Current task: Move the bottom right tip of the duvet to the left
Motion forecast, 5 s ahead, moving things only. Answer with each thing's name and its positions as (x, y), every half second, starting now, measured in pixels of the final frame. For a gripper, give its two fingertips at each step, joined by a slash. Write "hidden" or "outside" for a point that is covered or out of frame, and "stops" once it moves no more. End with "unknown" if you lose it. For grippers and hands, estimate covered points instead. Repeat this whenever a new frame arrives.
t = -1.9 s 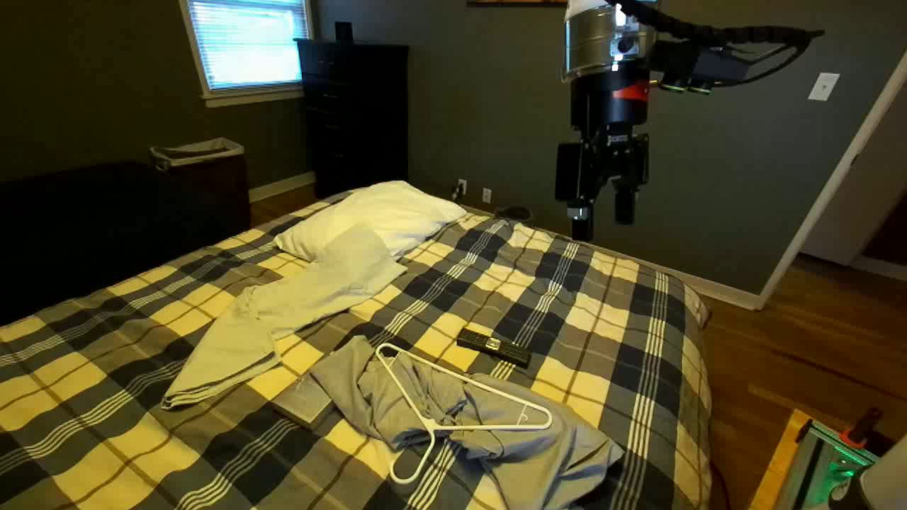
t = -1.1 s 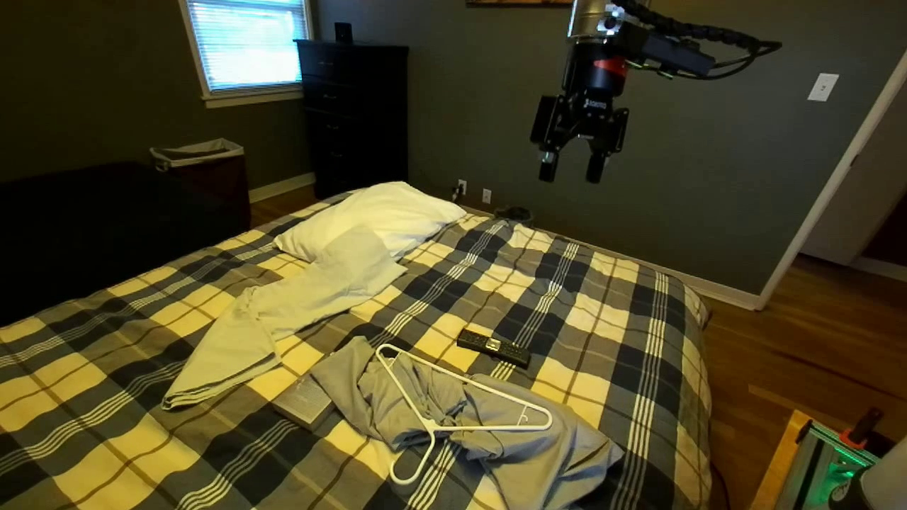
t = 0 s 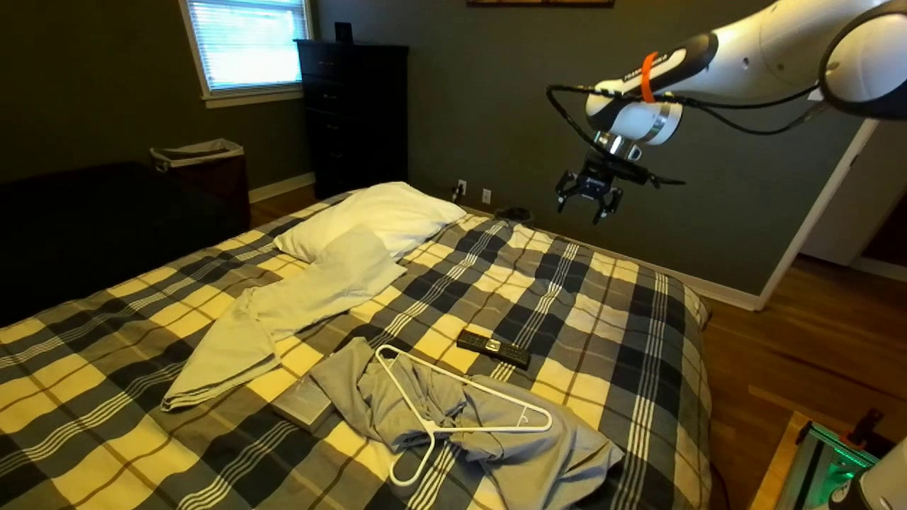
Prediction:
gripper: (594, 223)/(561, 212) (615, 251)/(585, 239) (612, 247)/(583, 233) (612, 260)/(590, 244) (628, 281)/(611, 265) (643, 287)/(633, 277) (640, 287)/(640, 287) (641, 285)/(633, 277) (639, 294)/(623, 278) (636, 294)/(626, 285) (631, 290)/(630, 289)

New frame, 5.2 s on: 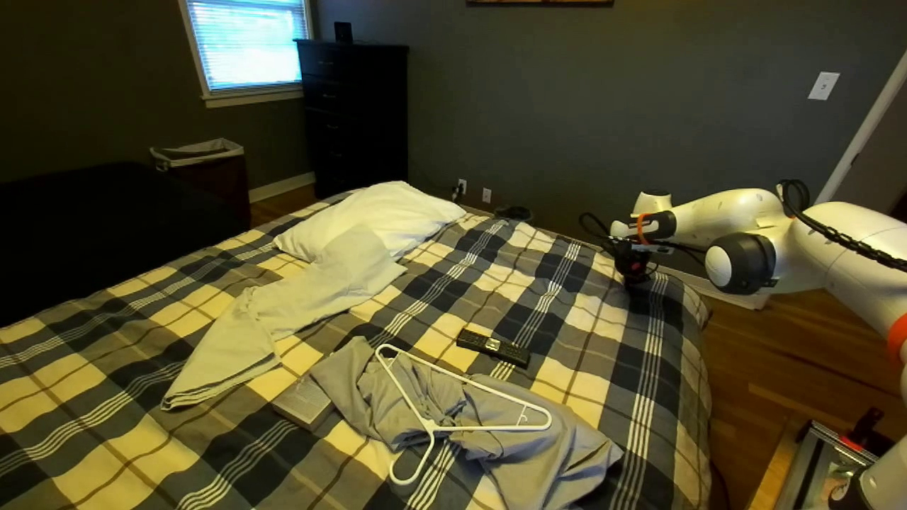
plaid duvet: (377, 368) (379, 367) (380, 367) (380, 367) (379, 367) (377, 367) (376, 368) (375, 368) (373, 369) (367, 372) (358, 376)
gripper: (629, 288)/(628, 288) (603, 275)/(602, 275) (587, 285)/(587, 285) (585, 289)/(584, 289) (585, 284)/(584, 284) (571, 278)/(570, 279) (553, 286)/(552, 286) (554, 285)/(554, 285) (530, 277)/(529, 278) (478, 288)/(477, 289) (437, 321)/(437, 322)

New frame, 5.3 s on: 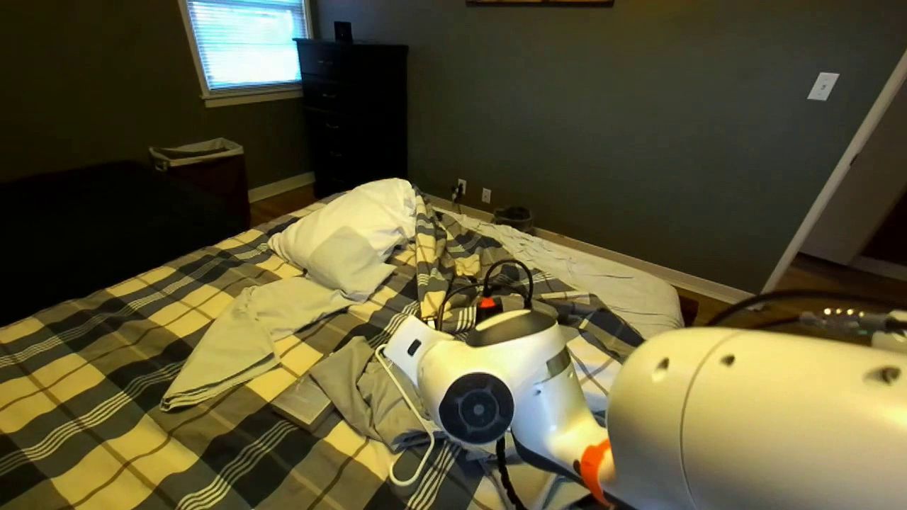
gripper: (426, 346)/(426, 348) (384, 400)/(391, 419) (467, 306)/(468, 344) (543, 261)/(541, 296) (568, 238)/(564, 270) (564, 248)/(559, 279) (563, 265)/(558, 292) (563, 270)/(560, 290) (565, 281)/(564, 297) (549, 293)/(550, 304) (548, 310)/(551, 319)

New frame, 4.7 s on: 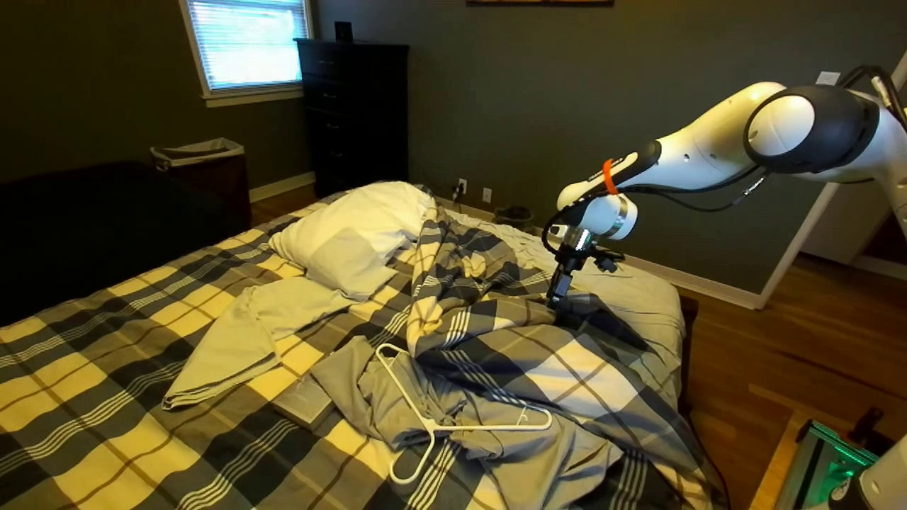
plaid duvet: (347, 381) (347, 381) (347, 381) (347, 380) (345, 380) (344, 381) (342, 382) (337, 384) (332, 385) (328, 385) (324, 382)
gripper: (550, 300)/(552, 310) (546, 317)/(548, 325) (536, 323)/(537, 325) (521, 291)/(521, 292) (493, 270)/(493, 272) (472, 306)/(474, 308) (477, 326)/(479, 328) (440, 331)/(443, 334) (397, 334)/(402, 337) (392, 295)/(399, 297) (403, 219)/(410, 222)

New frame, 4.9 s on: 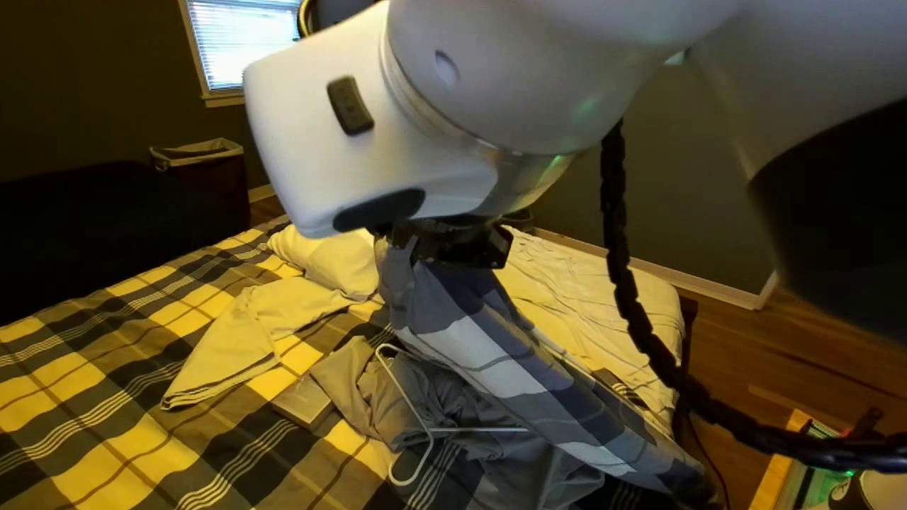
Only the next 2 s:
gripper: (401, 248)/(408, 251) (390, 168)/(396, 171) (374, 183)/(379, 186) (338, 246)/(342, 248) (287, 345)/(292, 346)

